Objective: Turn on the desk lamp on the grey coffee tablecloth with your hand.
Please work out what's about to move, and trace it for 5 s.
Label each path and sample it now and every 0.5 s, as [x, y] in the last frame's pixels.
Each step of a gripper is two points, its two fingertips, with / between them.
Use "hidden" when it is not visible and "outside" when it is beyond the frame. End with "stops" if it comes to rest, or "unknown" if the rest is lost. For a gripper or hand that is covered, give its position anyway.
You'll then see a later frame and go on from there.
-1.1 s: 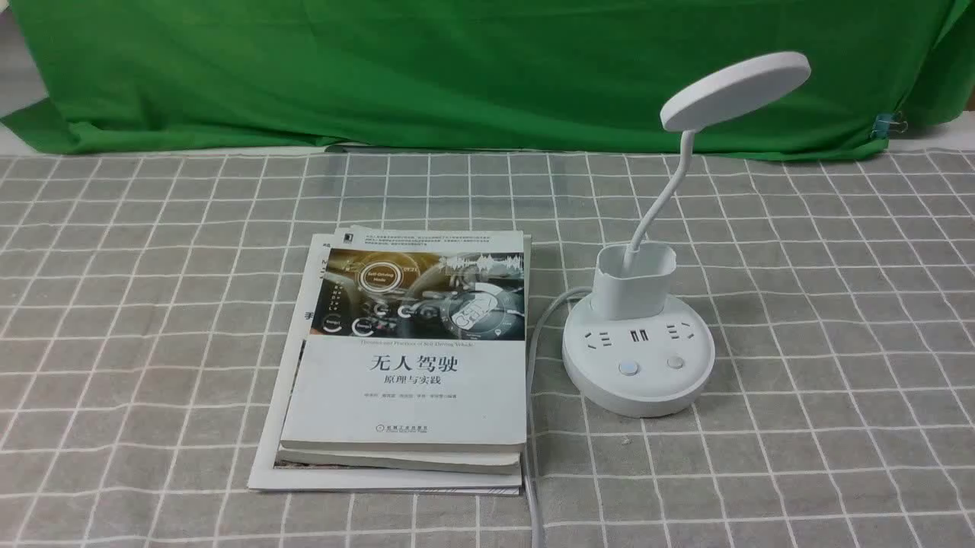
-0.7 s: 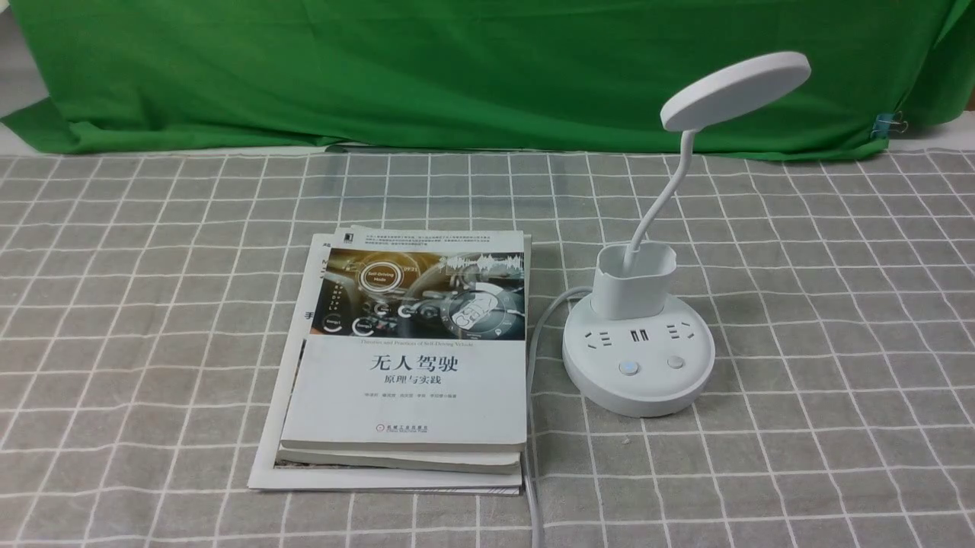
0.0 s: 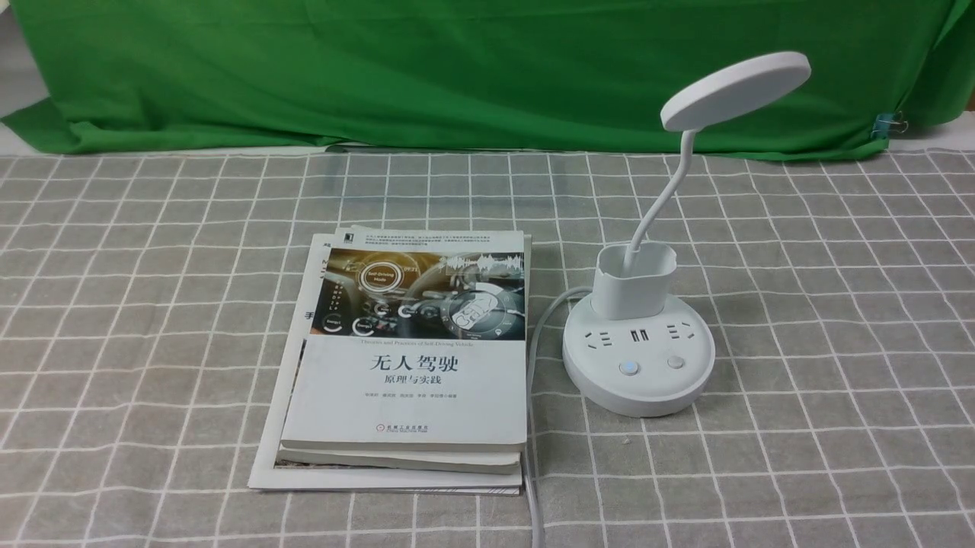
robot's right gripper: outside outside outside [768, 363]/[772, 362] [675, 346]/[678, 345] [676, 344]/[680, 343] [672, 357]/[675, 356] [685, 334]/[688, 333] [781, 400]/[785, 398] [901, 495]/[909, 494] [951, 442]/[956, 442]

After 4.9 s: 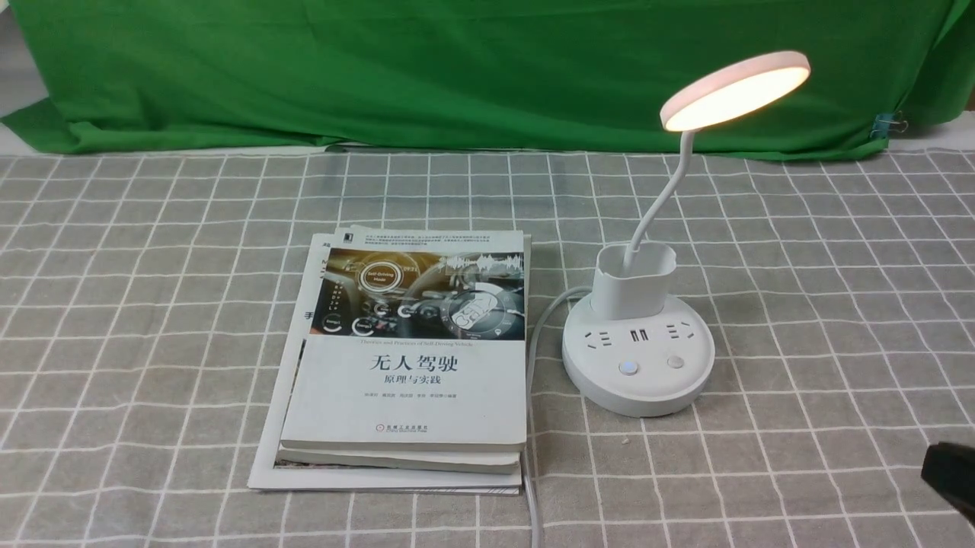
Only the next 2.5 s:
robot's right gripper: [934, 465]/[944, 463] outside outside outside stops

